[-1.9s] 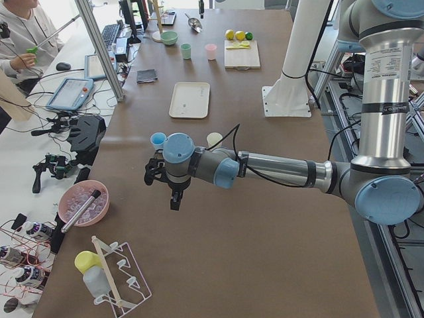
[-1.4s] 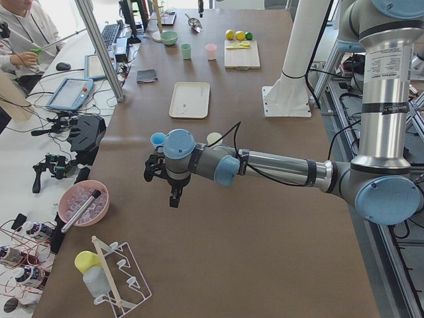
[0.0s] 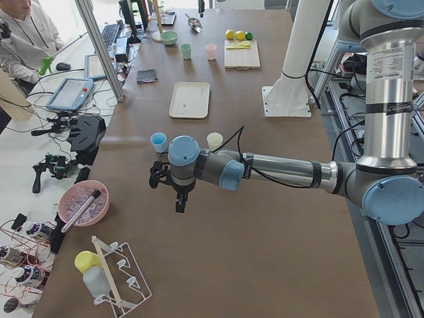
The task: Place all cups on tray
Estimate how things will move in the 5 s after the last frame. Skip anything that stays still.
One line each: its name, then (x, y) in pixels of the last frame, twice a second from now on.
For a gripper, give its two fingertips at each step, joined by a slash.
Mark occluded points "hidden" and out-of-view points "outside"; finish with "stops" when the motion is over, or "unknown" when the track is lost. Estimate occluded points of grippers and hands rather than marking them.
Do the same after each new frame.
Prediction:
cream cup: (215, 142) (215, 142) (215, 142) (215, 142) (215, 142) (215, 142) (215, 142) (215, 141) (214, 140) (214, 139) (211, 129)
pink cup: (211, 52) (211, 52) (211, 52) (211, 52) (211, 52) (210, 52) (207, 55) (204, 60) (202, 70) (200, 79) (199, 85)
robot's left gripper: (182, 208)/(186, 186) (180, 207)/(185, 185) (180, 207)/(185, 185) (179, 206)/(185, 185) (179, 206)/(185, 185) (179, 205)/(185, 184) (185, 182)/(189, 162) (203, 158)/(205, 141) (209, 149)/(211, 135) (213, 148)/(213, 140) (212, 134)/(212, 134)
robot's right gripper: (202, 19)/(200, 15) (203, 20)/(200, 16) (204, 28)/(202, 24) (209, 42)/(207, 38) (210, 47)/(208, 43) (211, 50)/(210, 47) (207, 50)/(207, 50) (201, 63)/(201, 63) (200, 76)/(200, 76) (199, 82)/(199, 81) (195, 76)/(195, 71)

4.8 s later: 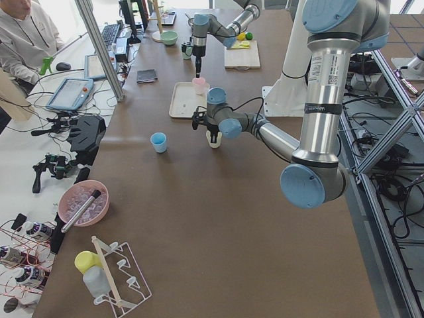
blue cup: (159, 142) (159, 142) (159, 142) (159, 142) (159, 142) (159, 142) (159, 142) (159, 142) (159, 142) (159, 141) (161, 134)
cream cup: (214, 138) (204, 111) (195, 103) stops
green cup: (186, 51) (186, 51) (186, 51) (186, 51) (186, 51) (186, 51) (184, 56) (181, 63) (180, 70) (183, 77) (184, 82)
robot's left gripper: (213, 142)/(213, 142) (204, 114)/(204, 114) (193, 104)/(193, 104) (191, 105)/(190, 101) (188, 105)/(188, 93) (178, 113)/(179, 101) (164, 137)/(168, 124) (160, 149)/(165, 136) (154, 153)/(158, 140) (154, 152)/(157, 142) (158, 139)/(159, 138)
robot's right gripper: (197, 81)/(197, 77) (191, 61)/(192, 56) (187, 47)/(187, 41) (185, 46)/(186, 39) (186, 47)/(186, 40) (186, 48)/(186, 44) (186, 48)/(186, 48) (179, 54)/(179, 54) (183, 72)/(183, 72) (185, 80)/(186, 79) (179, 68)/(181, 63)

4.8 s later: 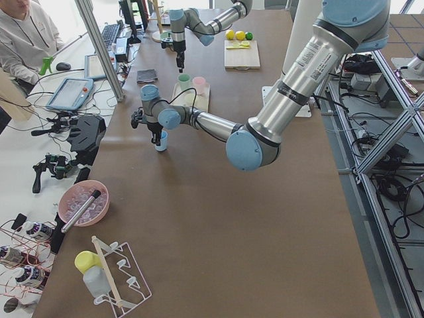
blue cup: (160, 140) (165, 120) (170, 100) (174, 99) stops
robot's left gripper: (159, 146)/(160, 142) (159, 121)/(159, 121) (171, 102)/(171, 102) (169, 105)/(170, 100) (156, 130)/(160, 116) (143, 169)/(154, 153) (155, 201)/(166, 181) (165, 203)/(174, 182) (166, 201)/(175, 181) (169, 206)/(177, 186) (173, 210)/(181, 189)
robot's right gripper: (181, 75)/(182, 71) (179, 59)/(181, 54) (181, 53)/(182, 48) (182, 53)/(184, 47) (181, 46)/(183, 41) (186, 32)/(186, 27) (192, 23)/(192, 18) (195, 19)/(196, 14) (199, 18)/(200, 13) stops

